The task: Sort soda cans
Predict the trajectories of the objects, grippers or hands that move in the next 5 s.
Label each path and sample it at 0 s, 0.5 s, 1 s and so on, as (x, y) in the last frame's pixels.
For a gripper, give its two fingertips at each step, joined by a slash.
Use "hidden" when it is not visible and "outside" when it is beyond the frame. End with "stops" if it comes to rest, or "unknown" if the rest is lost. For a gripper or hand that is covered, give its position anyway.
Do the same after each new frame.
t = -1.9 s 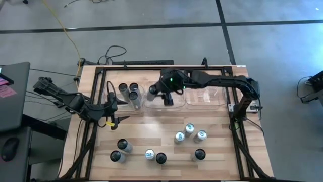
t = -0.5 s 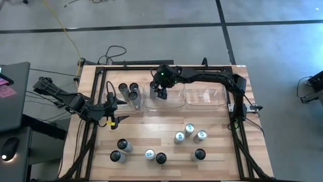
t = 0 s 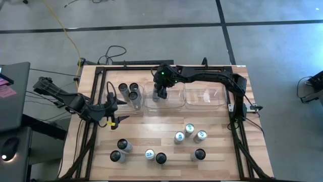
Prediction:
tall silver can with black top: (198, 155) (198, 155) (198, 155) (198, 155) (198, 155) hidden hidden hidden hidden (184, 155) (184, 136)
robot's left gripper: (127, 104)/(130, 116) (127, 104)/(130, 116) (126, 105)/(129, 117) (129, 106)/(131, 118) (131, 104)/(132, 116) (130, 96)/(134, 108) (131, 93)/(134, 105) (132, 92)/(135, 104) (132, 92)/(135, 104) (129, 94)/(133, 105) (130, 98)/(133, 109)
robot's right gripper: (154, 93)/(157, 83) (155, 90)/(158, 79) (184, 103)/(188, 91) (195, 145)/(195, 131) (195, 153)/(198, 140) (197, 155)/(206, 146) (194, 159)/(206, 154) (190, 160)/(203, 154) (191, 158)/(200, 151) (186, 159)/(190, 151) (189, 133)/(191, 124)

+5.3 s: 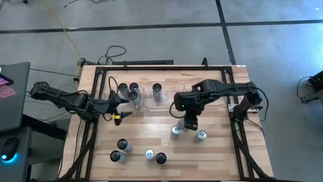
tall silver can with black top: (183, 122) (176, 96) (172, 94) stops
robot's left gripper: (129, 102)/(132, 112) (130, 99)/(133, 111) (126, 99)/(130, 110) (126, 101)/(131, 111) (126, 103)/(131, 114) (122, 107)/(126, 118) (122, 126)/(119, 139) (127, 131)/(124, 145) (126, 131)/(128, 142) (125, 137)/(131, 146) (122, 139)/(128, 148)
robot's right gripper: (187, 124)/(189, 115) (179, 99)/(181, 91) (173, 95)/(174, 88) (169, 96)/(170, 87) (169, 96)/(169, 86) (169, 93)/(172, 83) (175, 98)/(178, 85) (171, 120)/(173, 106) (170, 123)/(173, 109) (173, 125)/(176, 111) (174, 128)/(177, 114)

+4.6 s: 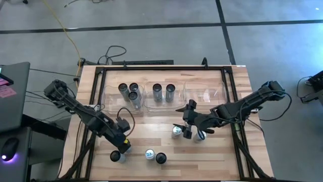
tall silver can with black top: (125, 146) hidden (126, 140) (131, 119) (146, 98) (156, 97) (158, 98) stops
robot's left gripper: (123, 137)/(129, 146) (122, 139)/(128, 148) (123, 132)/(126, 139) (127, 110)/(130, 118) (144, 90)/(146, 99) (154, 91)/(156, 98) (157, 92)/(158, 100) (157, 95)/(159, 102) (157, 94)/(158, 103) (154, 91)/(155, 100) (137, 82)/(139, 93)
robot's right gripper: (173, 125)/(176, 111) (175, 127)/(177, 114) (174, 127)/(177, 113) (176, 129)/(180, 116) (177, 128)/(182, 117) (179, 128)/(185, 117) (180, 131)/(185, 119) (180, 131)/(186, 119) (180, 131)/(186, 120) (178, 123)/(185, 112) (176, 120)/(182, 109)

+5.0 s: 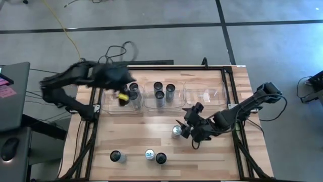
tall silver can with black top: (161, 158) (161, 158) (161, 158) (161, 158) (161, 158) (160, 156) (159, 155) (159, 150) (156, 136) (153, 129) (150, 127)
robot's left gripper: (137, 82)/(139, 93) (126, 109)/(127, 120) (130, 129)/(130, 141) (132, 142)/(132, 155) (136, 143)/(136, 156) (138, 140)/(139, 152) (138, 140)/(139, 152) (142, 134)/(143, 146) (150, 131)/(150, 144) (154, 123)/(155, 136) (152, 123)/(153, 133)
robot's right gripper: (176, 120)/(182, 109) (176, 121)/(182, 109) (168, 148)/(169, 134) (166, 164)/(165, 149) (164, 166)/(163, 152) (163, 164)/(162, 151) (161, 163)/(160, 149) (159, 156)/(158, 148) (156, 139)/(156, 131) (152, 135)/(152, 127) (152, 134)/(151, 125)

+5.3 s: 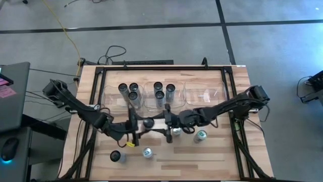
tall silver can with black top: (148, 124) (134, 113) (119, 101) (117, 99) (119, 100) (123, 100) (124, 101) (125, 103) (128, 106) stops
robot's left gripper: (149, 119)/(150, 129) (121, 97)/(127, 105) (115, 95)/(120, 101) (115, 94)/(120, 100) (117, 95)/(123, 100) (121, 95)/(127, 100) (121, 96)/(129, 102) (123, 96)/(132, 103) (122, 98)/(128, 109) (119, 100)/(122, 113) (119, 97)/(126, 109)
robot's right gripper: (153, 134)/(152, 123) (159, 137)/(157, 125) (157, 133)/(157, 121) (157, 132)/(157, 120) (156, 130)/(156, 118) (156, 130)/(156, 119) (156, 130)/(156, 119) (157, 130)/(157, 119) (159, 134)/(159, 123) (159, 135)/(159, 124) (157, 131)/(158, 120)

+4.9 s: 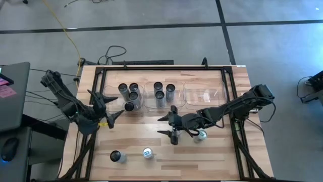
tall silver can with black top: (130, 106) (130, 106) (130, 106) (130, 106) (130, 106) (127, 105) (126, 103) stops
robot's left gripper: (119, 98)/(125, 110) (119, 94)/(127, 104) (119, 96)/(127, 105) (117, 93)/(126, 101) (121, 96)/(129, 104) (116, 93)/(125, 101) (113, 88)/(122, 95) (114, 90)/(120, 100) (117, 118)/(117, 131) (113, 137)/(111, 151) (115, 150)/(112, 164)

